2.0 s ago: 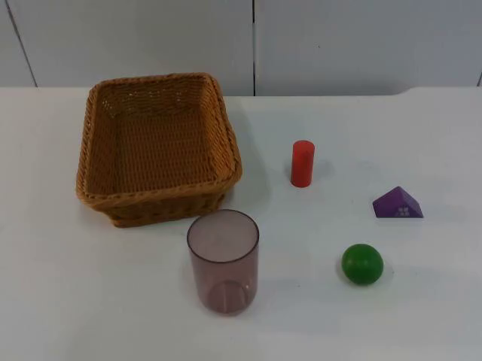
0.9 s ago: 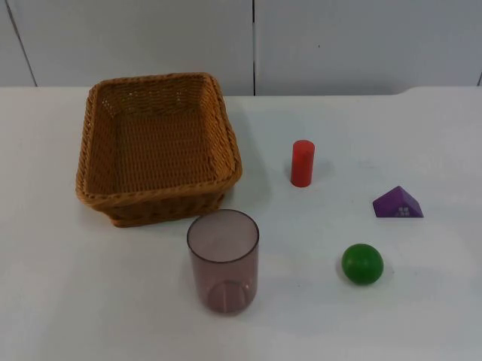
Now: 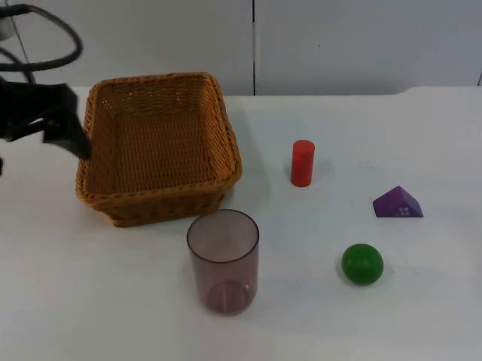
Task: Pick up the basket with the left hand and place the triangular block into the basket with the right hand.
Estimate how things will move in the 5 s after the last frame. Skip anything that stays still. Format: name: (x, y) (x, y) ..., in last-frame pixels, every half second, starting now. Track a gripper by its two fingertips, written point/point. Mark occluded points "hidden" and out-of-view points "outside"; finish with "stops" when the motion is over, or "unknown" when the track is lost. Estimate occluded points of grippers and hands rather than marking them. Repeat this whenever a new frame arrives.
brown wicker basket: (159, 149) (159, 149) (159, 149) (146, 132) (106, 145) (66, 158) (68, 201) (69, 208) (71, 203) stops
robot's left gripper: (4, 167)/(74, 154) (68, 149)/(122, 139) (99, 168)/(124, 163) (93, 133)/(101, 131) (38, 93)/(48, 89) outside outside outside stops
robot's right gripper: outside outside outside outside outside outside outside outside outside (429, 157)/(444, 111) (409, 213)/(409, 166)

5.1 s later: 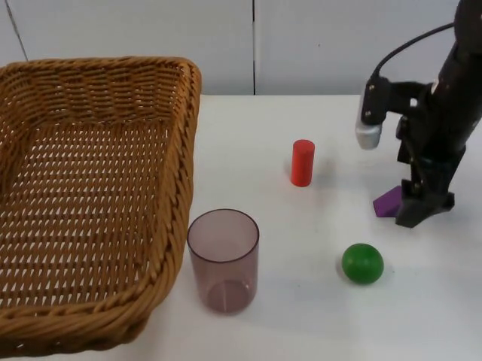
brown wicker basket: (71, 201) (71, 200) (70, 198) (67, 194) (65, 192) (65, 192) (65, 191) (65, 190) (79, 183) (111, 168) (144, 153)
purple triangular block: (398, 205) (402, 196) (429, 139) (421, 64) (322, 39) (152, 75) (115, 104) (116, 127) (128, 139) (156, 135) (184, 130)
robot's left gripper: outside outside outside outside outside outside outside outside outside (32, 85)/(40, 80) (115, 128)/(121, 125)
robot's right gripper: (405, 218)/(405, 171) (397, 220)/(396, 198) (430, 144)/(433, 128) (465, 85)/outside (335, 49)/(352, 40) (111, 63)/(134, 50) (69, 111)/(118, 83) outside outside outside outside

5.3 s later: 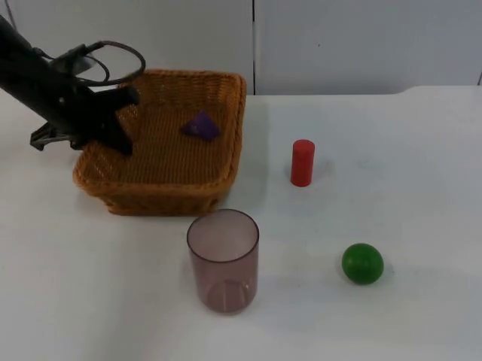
robot's left gripper: (117, 150)/(127, 146) (69, 114)/(115, 100) outside/(45, 77) outside outside outside outside outside outside stops

